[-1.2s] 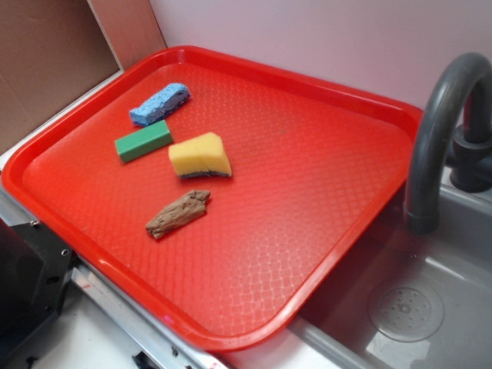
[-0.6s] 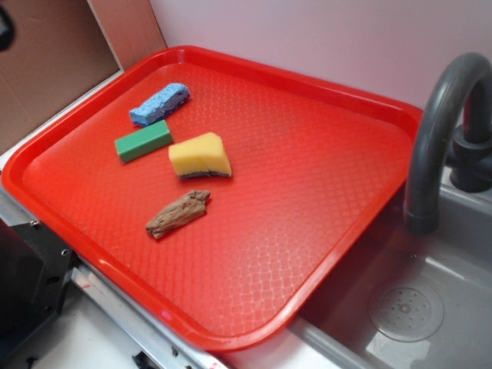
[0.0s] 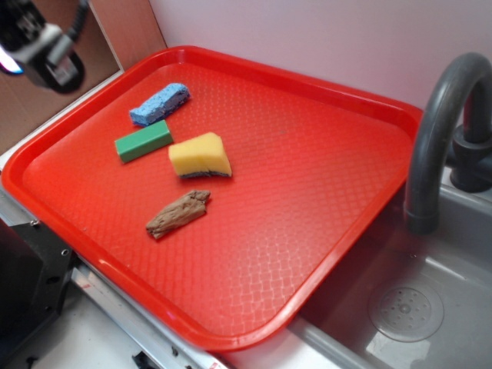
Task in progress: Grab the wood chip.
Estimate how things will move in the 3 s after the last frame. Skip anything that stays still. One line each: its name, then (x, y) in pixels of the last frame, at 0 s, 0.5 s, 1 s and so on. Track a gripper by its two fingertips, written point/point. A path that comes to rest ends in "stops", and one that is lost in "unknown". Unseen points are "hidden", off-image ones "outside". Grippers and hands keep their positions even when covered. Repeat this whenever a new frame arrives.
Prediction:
robot's right gripper: (40, 68)/(83, 77) (106, 114)/(147, 134) (149, 143)/(184, 164) (184, 188)/(216, 216) (180, 213)/(213, 243) (185, 224)/(206, 242) (180, 228)/(201, 243)

